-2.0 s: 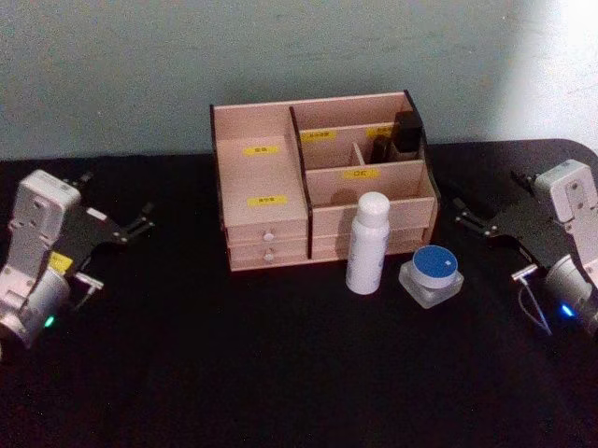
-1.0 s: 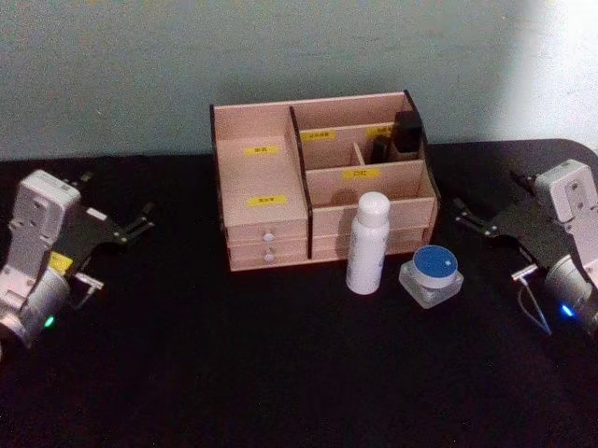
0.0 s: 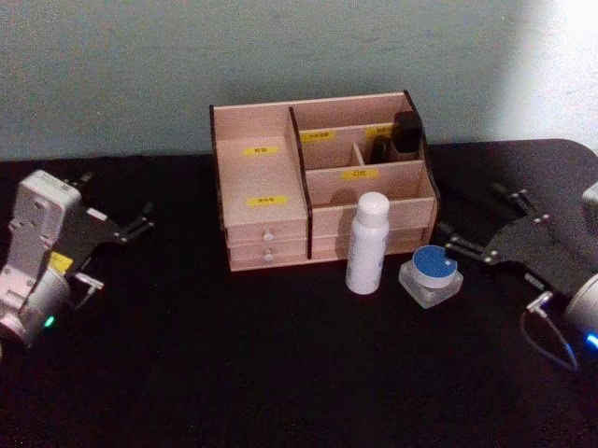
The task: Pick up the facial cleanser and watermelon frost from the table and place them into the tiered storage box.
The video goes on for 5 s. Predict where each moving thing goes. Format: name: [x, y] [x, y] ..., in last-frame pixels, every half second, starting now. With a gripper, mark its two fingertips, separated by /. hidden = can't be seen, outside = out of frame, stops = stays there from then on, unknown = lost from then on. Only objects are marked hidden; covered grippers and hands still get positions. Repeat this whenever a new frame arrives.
robot's right gripper: [444, 224]/[496, 187] [391, 259]/[435, 218] [371, 262]/[413, 223] [363, 254]/[405, 218] [354, 251]/[395, 216] [347, 246]/[388, 213] [345, 248]/[386, 216] [346, 247]/[386, 216] [352, 241]/[378, 221] [353, 240]/[377, 221] [354, 234]/[378, 214]

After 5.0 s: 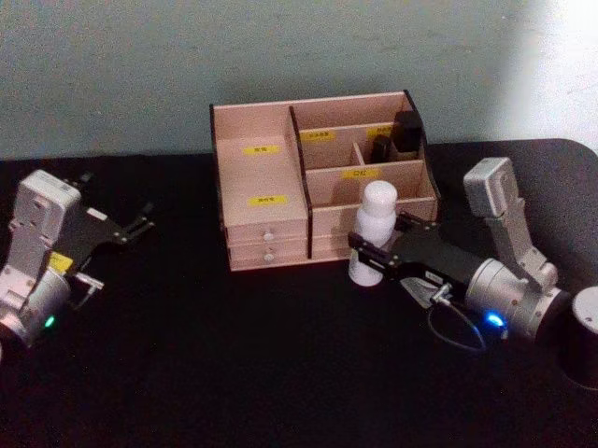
white cleanser bottle: [373, 233] [372, 173] [364, 118] [353, 106] [346, 111] [341, 118] [340, 133] [341, 137] stops
robot's right gripper: [354, 234]/[378, 214] [351, 169]/[377, 150] [344, 115]/[371, 99] [335, 104]/[362, 89] [326, 106]/[352, 92] [324, 117]/[349, 103] [324, 135]/[348, 121] [325, 137]/[349, 123] [319, 140]/[353, 121] [316, 143]/[358, 119] [321, 130]/[364, 106]

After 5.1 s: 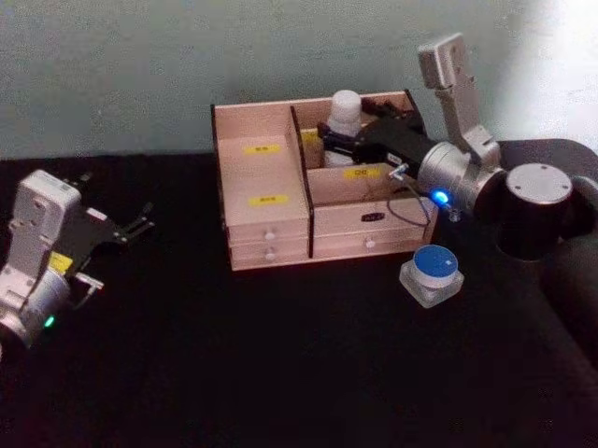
robot's right gripper: [323, 124]/[367, 100] [359, 120]/[405, 93] [415, 188]/[461, 157] [431, 256]/[474, 226] [428, 277]/[471, 248] [426, 275]/[468, 247] [420, 278]/[462, 250] [419, 279]/[461, 251] [417, 280]/[458, 253] stops

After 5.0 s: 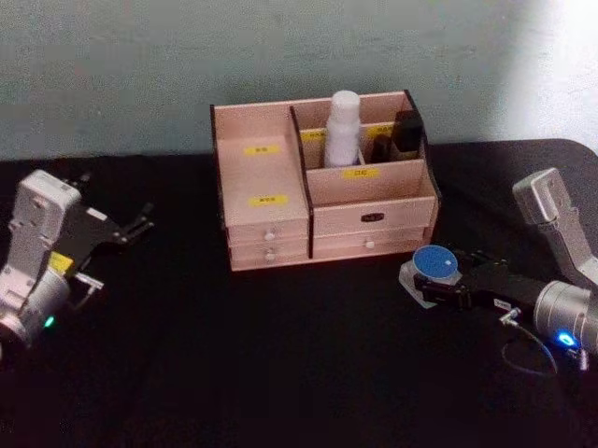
clear jar with blue lid: [431, 276] [429, 276] [429, 276] [418, 269] [407, 261] [389, 244] [358, 215] [327, 192] [301, 179] [283, 175] [271, 175]
robot's right gripper: [419, 278]/[456, 254] [423, 275]/[452, 256] [423, 275]/[452, 256] [421, 274]/[450, 255] [410, 269]/[437, 247] [384, 245]/[410, 221] [354, 211]/[380, 187] [321, 187]/[347, 161] [296, 179]/[321, 153] [276, 175]/[301, 149] [265, 175]/[289, 151]

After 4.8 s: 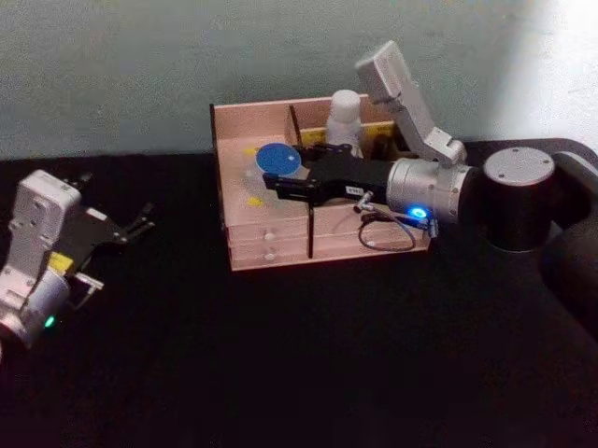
clear jar with blue lid: [275, 175] [265, 175] stops
robot's right gripper: [269, 175]/[293, 150] [259, 175]/[282, 151] [258, 172]/[281, 149] [257, 172]/[280, 150] [257, 172]/[281, 150] [254, 176]/[285, 147] [253, 177]/[286, 145] [278, 160]/[313, 124] [375, 177]/[414, 147] [475, 174]/[529, 157] [484, 201]/[541, 189]

